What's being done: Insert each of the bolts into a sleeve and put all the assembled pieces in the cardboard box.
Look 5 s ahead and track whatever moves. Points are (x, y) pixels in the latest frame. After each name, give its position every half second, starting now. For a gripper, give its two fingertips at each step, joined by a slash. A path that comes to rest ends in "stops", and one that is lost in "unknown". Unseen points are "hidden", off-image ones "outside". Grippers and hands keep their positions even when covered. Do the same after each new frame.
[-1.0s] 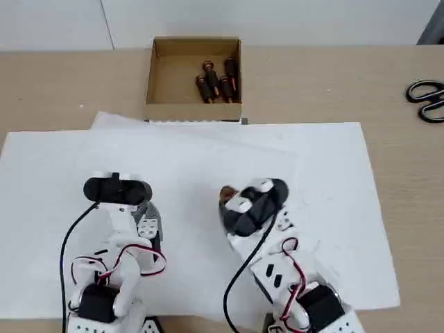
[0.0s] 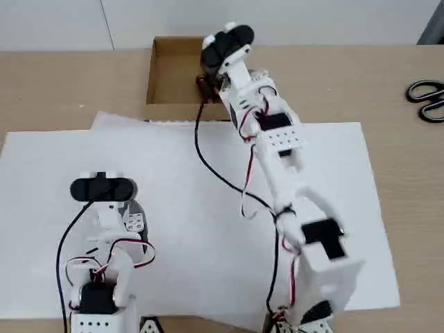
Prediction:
right gripper: (216, 75)/(228, 67) (213, 77)/(224, 66) (211, 80)/(219, 65) (210, 81)/(220, 67) (214, 73)/(224, 60) (241, 114)/(253, 104) (275, 168)/(287, 161) (292, 204)/(305, 199) (286, 212)/(297, 207) (282, 214)/(293, 211) (282, 214)/(292, 211)

